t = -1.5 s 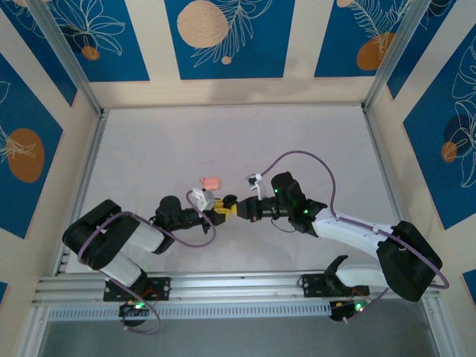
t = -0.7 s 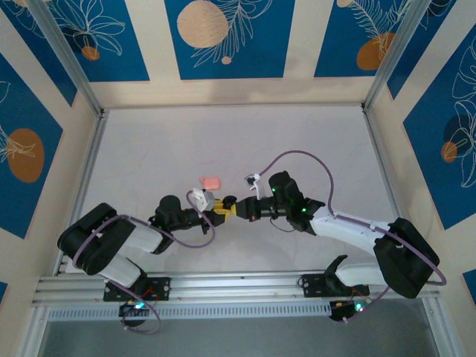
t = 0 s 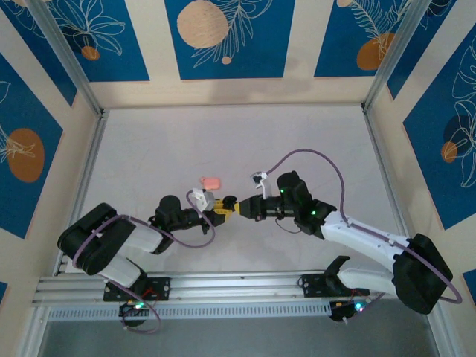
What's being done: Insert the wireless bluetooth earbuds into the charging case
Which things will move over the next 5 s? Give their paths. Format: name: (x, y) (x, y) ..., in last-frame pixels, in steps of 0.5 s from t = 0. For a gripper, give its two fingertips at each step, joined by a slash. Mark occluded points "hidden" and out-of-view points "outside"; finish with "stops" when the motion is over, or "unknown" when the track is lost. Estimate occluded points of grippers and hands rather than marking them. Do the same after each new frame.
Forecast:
black round charging case: (230, 202) (230, 202) (230, 202) (229, 202) (230, 203) (232, 207) (232, 208) (233, 208) (241, 200) (255, 187) (256, 180)
robot's left gripper: (230, 207)/(231, 210) (230, 206)/(231, 210) (230, 206)/(231, 210) (229, 207)/(231, 211) (230, 208)/(231, 212) (231, 210)/(232, 214) (234, 214)/(235, 218) (234, 211)/(235, 215) (235, 198)/(237, 201) (248, 182)/(252, 183) (243, 184)/(254, 182)
robot's right gripper: (235, 206)/(238, 205) (232, 209)/(235, 208) (232, 209)/(234, 208) (231, 209)/(232, 209) (229, 208)/(231, 207) (234, 201)/(238, 199) (234, 202)/(241, 199) (232, 205)/(235, 202) (252, 191)/(259, 191) (267, 187)/(275, 189) (277, 189)/(284, 191)

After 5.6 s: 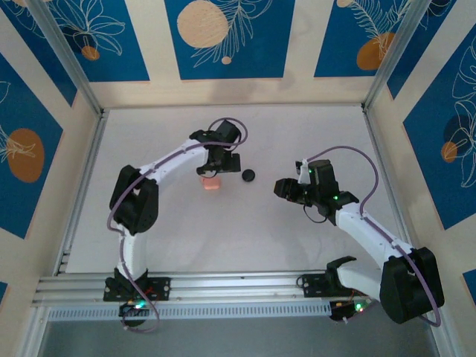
pink charging case: (211, 184) (211, 184) (211, 184) (212, 184) (214, 187) (216, 193) (227, 197) (236, 201) (239, 201) (239, 202) (244, 202)
robot's left gripper: (209, 170)/(233, 168) (201, 179)/(224, 180) (201, 183)/(221, 183) (203, 183)/(221, 183) (207, 184)/(221, 183) (211, 192)/(224, 193) (222, 195)/(232, 202) (234, 198)/(240, 209) (238, 196)/(244, 208) (238, 196)/(244, 208) (233, 187)/(243, 210)
robot's right gripper: (275, 187)/(283, 189) (275, 185)/(283, 188) (275, 185)/(283, 188) (275, 185)/(283, 188) (276, 185)/(283, 187) (276, 182)/(283, 185) (265, 182)/(270, 186) (248, 196)/(252, 200) (239, 196)/(243, 200) (238, 201)/(239, 203) (245, 201)/(246, 202)

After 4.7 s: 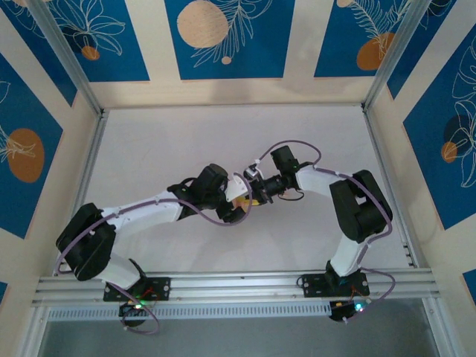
pink charging case: (239, 202) (247, 202) (246, 208) (241, 214) (238, 216) (242, 213) (248, 206) (249, 202) (248, 204) stops
robot's left gripper: (235, 191)/(245, 211) (232, 192)/(238, 210) (236, 202)/(235, 218) (235, 210)/(232, 220) (235, 212)/(233, 221) (238, 212)/(238, 216) (245, 207)/(245, 211) (247, 204)/(247, 208) (243, 205)/(242, 217) (242, 209)/(242, 214) (241, 208)/(241, 213)
robot's right gripper: (238, 200)/(240, 202) (249, 201)/(250, 201) (247, 210)/(248, 206) (240, 218)/(240, 214) (240, 218)/(240, 214) (245, 216)/(245, 207) (253, 215)/(254, 200) (252, 208)/(253, 203) (251, 208)/(251, 204) (249, 213)/(249, 208) (253, 202)/(254, 193)

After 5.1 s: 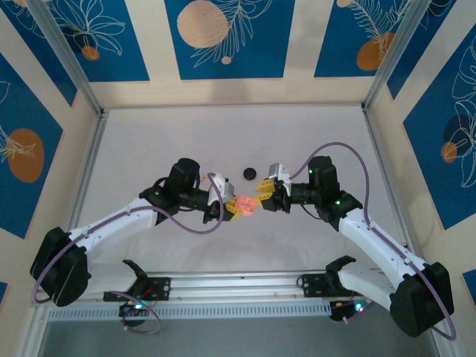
pink charging case: (245, 205) (244, 205) (243, 204) (241, 203) (240, 201) (239, 201) (239, 201) (239, 202) (238, 203) (239, 200) (239, 196)
robot's left gripper: (241, 208)/(241, 213) (241, 208)/(242, 212) (240, 205)/(241, 209) (238, 204)/(239, 208) (237, 203)/(238, 207) (237, 203)/(238, 206) (237, 203)/(238, 207) (236, 204)/(237, 208) (235, 206)/(236, 209) (235, 205)/(236, 209) (238, 198)/(239, 202)
robot's right gripper: (254, 198)/(256, 190) (263, 187)/(267, 181) (275, 184)/(283, 184) (277, 191)/(287, 192) (278, 192)/(288, 193) (273, 197)/(283, 197) (278, 187)/(289, 187) (278, 190)/(288, 190) (279, 191)/(287, 192) (280, 192)/(286, 192) (267, 178)/(272, 178)

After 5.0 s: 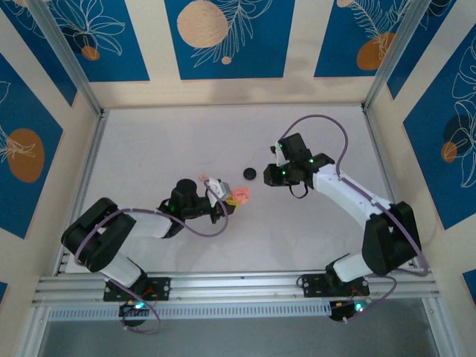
pink charging case: (239, 196) (241, 188) stops
robot's left gripper: (238, 198)/(239, 202) (241, 191)/(242, 195) stops
robot's right gripper: (267, 178)/(272, 178) (258, 182)/(263, 180) (252, 177)/(256, 175) (252, 179)/(255, 176) (251, 181)/(254, 179) (248, 186)/(253, 182) (252, 185)/(262, 176) (258, 180)/(263, 176) (257, 184)/(259, 182) (256, 186)/(257, 185) (253, 189)/(254, 187)

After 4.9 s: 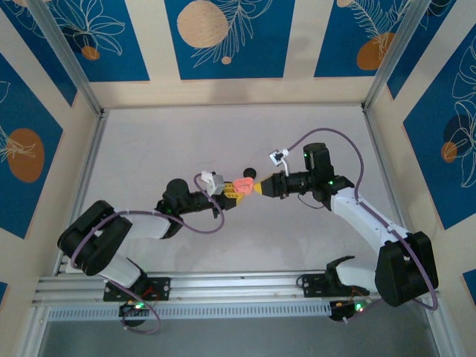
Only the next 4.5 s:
pink charging case: (243, 186) (242, 186) (217, 181) (191, 176) (165, 170) (162, 172) (159, 173) (159, 174) (161, 174) (181, 176)
pink earbud: (247, 183) (246, 183) (219, 178) (192, 172) (165, 167) (162, 168) (158, 170) (158, 170) (160, 170) (182, 172)
pink earbud: (202, 178) (202, 178) (202, 178) (202, 178) (202, 178) (202, 178) (202, 178) (202, 177) (201, 177) (213, 181)
robot's left gripper: (242, 190)/(243, 194) (242, 190)/(243, 194) (239, 188)/(240, 192) (200, 174)/(203, 176) (165, 176)/(169, 177) (158, 178)/(161, 178) (157, 179)/(161, 179) (158, 180)/(162, 180) (160, 179)/(164, 179) (174, 178)/(177, 179)
robot's right gripper: (254, 188)/(255, 186) (250, 189)/(252, 188) (251, 187)/(253, 185) (240, 169)/(247, 168) (208, 175)/(215, 165) (204, 180)/(203, 168) (205, 183)/(203, 172) (202, 181)/(201, 175) (201, 181)/(201, 176) (209, 186)/(209, 182)

